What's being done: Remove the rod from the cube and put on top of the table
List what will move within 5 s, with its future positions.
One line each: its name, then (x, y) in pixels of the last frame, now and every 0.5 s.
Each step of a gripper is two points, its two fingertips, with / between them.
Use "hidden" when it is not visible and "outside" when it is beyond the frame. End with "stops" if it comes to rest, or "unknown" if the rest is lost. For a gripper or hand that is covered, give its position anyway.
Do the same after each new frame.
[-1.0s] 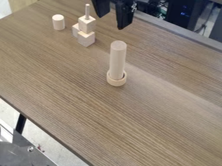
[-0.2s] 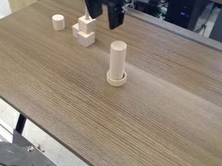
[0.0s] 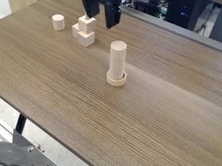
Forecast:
thin wooden rod: (87, 15) (87, 15) (87, 15) (87, 15) (87, 15) (88, 16) (89, 13) (92, 9) (99, 17) (108, 39) (110, 50)
black robot gripper: (92, 17)/(109, 27) (92, 14)/(110, 24) (79, 7)/(97, 16) (76, 4)/(94, 13) (78, 5)/(95, 13) (84, 10)/(93, 14) (87, 9)/(92, 12) (90, 5)/(95, 7) (97, 11)/(102, 13) (107, 36)/(111, 38) (110, 46)/(114, 49)

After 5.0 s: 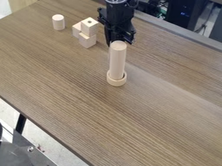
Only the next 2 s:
thin wooden rod: (110, 50) (108, 48) (103, 42) (104, 44) (105, 46)
black robot gripper: (110, 46)/(114, 49) (107, 44)/(112, 47) (102, 38)/(106, 41) (103, 41)/(108, 43) (104, 43)/(108, 46)

